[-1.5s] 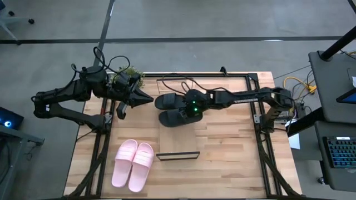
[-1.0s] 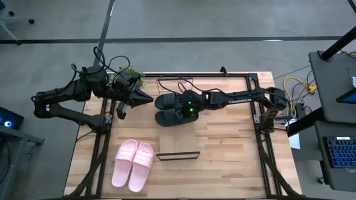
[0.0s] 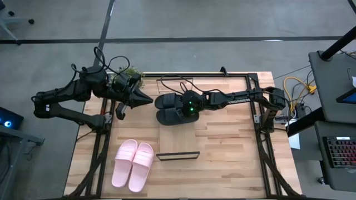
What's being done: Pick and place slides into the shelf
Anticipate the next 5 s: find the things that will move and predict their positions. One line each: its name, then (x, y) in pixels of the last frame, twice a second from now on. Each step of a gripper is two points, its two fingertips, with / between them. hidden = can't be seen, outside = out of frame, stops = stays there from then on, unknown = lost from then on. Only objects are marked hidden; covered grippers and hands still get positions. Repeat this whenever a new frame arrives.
black slide sandal: (177, 116) (175, 113) stops
robot's left gripper: (152, 101)/(152, 101) (152, 102)/(152, 102) (152, 102)/(152, 102) (152, 102)/(152, 102) (152, 102)/(152, 102) (152, 102)/(152, 102) (151, 105)/(151, 105) (145, 104)/(145, 104) (140, 101)/(140, 101) (136, 103)/(136, 103) (134, 103)/(134, 103)
robot's right gripper: (175, 117)/(175, 117) (173, 115)/(173, 115) (171, 108)/(171, 108) (171, 110)/(172, 110) (171, 110)/(172, 110) (171, 110)/(173, 109) (171, 110)/(173, 109) (174, 106)/(177, 104) (179, 100)/(181, 98) (188, 92)/(190, 91) (189, 99)/(190, 97)

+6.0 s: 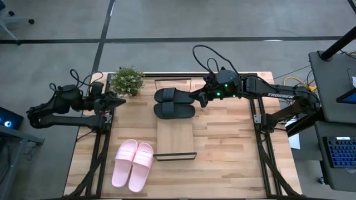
robot's left gripper: (131, 102)/(131, 102) (133, 103)/(133, 103) (142, 116)/(142, 116) (135, 132)/(135, 132) (135, 147)/(135, 147) (136, 152)/(136, 152) (138, 152)/(138, 152) (136, 151)/(136, 151) (137, 150)/(137, 150) (139, 154)/(139, 154) (143, 159)/(143, 159)
robot's right gripper: (190, 96)/(192, 94) (185, 96)/(187, 94) (184, 102)/(186, 99) (185, 103)/(187, 100) (185, 103)/(187, 101) stops

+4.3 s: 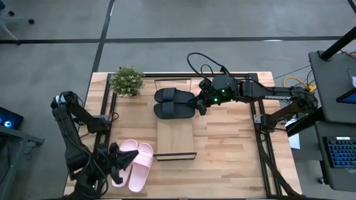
robot's left gripper: (138, 152)/(138, 152) (142, 158)/(142, 158) (144, 161)/(144, 161) (149, 168)/(149, 168) (147, 167)/(147, 167) (148, 170)/(148, 170) (148, 174)/(148, 174) (148, 174)/(148, 174) (146, 173)/(146, 173) (138, 173)/(138, 173) (136, 173)/(136, 173)

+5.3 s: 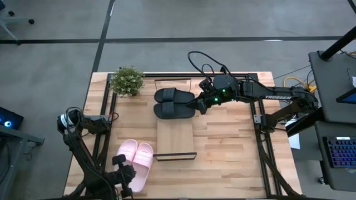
pink slide sandal: (141, 167) (141, 167) (141, 167) (141, 167) (141, 167) (141, 168) (141, 169) (139, 159) (138, 149) (136, 139) (145, 140)
robot's left gripper: (135, 173)/(135, 173) (136, 169)/(136, 169) (137, 164)/(138, 170) (143, 159)/(143, 164) (143, 161)/(143, 163) (143, 163)/(143, 163) (143, 161)/(143, 161) (140, 156)/(140, 156) (135, 145)/(135, 145) (139, 135)/(139, 135) (151, 136)/(151, 136)
robot's right gripper: (186, 106)/(188, 104) (185, 105)/(187, 103) (185, 105)/(187, 103) (185, 105)/(187, 104) (185, 105)/(187, 104) (185, 105)/(187, 104) (185, 105)/(187, 104) (185, 105)/(187, 104) (185, 104)/(187, 102) (184, 105)/(186, 103) (190, 89)/(191, 88)

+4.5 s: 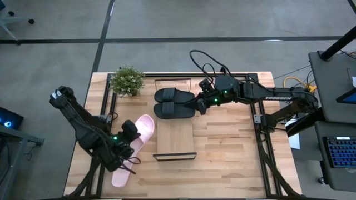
pink slide sandal: (136, 139) (145, 140) (153, 140) (161, 140) (168, 138) (174, 137) (177, 140) (178, 142) stops
robot's left gripper: (139, 135)/(139, 135) (151, 136)/(151, 136) (158, 140)/(158, 140) (166, 139)/(166, 139) (170, 138)/(170, 138) (177, 136)/(177, 136) (178, 141)/(178, 141) (180, 144)/(180, 144) (179, 146)/(179, 146) stops
robot's right gripper: (184, 105)/(186, 103) (190, 89)/(191, 88) (198, 84)/(199, 82) (197, 87)/(197, 85) (196, 87)/(197, 85) (196, 87)/(197, 85) (197, 82)/(197, 80) stops

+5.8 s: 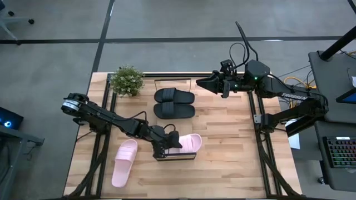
robot's left gripper: (181, 147)/(181, 147) (181, 147)/(180, 147) (181, 146)/(179, 147) (179, 145)/(178, 146) (176, 141)/(175, 142) (171, 132)/(170, 133) (162, 121)/(162, 123) (152, 122)/(151, 124) (143, 128)/(142, 130) (140, 139)/(139, 141) (135, 152)/(135, 154)
robot's right gripper: (197, 83)/(196, 82) (197, 83)/(196, 81) (197, 82)/(196, 81) (197, 83)/(196, 81) (197, 83)/(196, 81) (197, 83)/(196, 81) (196, 86)/(196, 84) (196, 86)/(196, 84) (196, 88)/(196, 86) (196, 90)/(197, 87) (197, 92)/(197, 90)

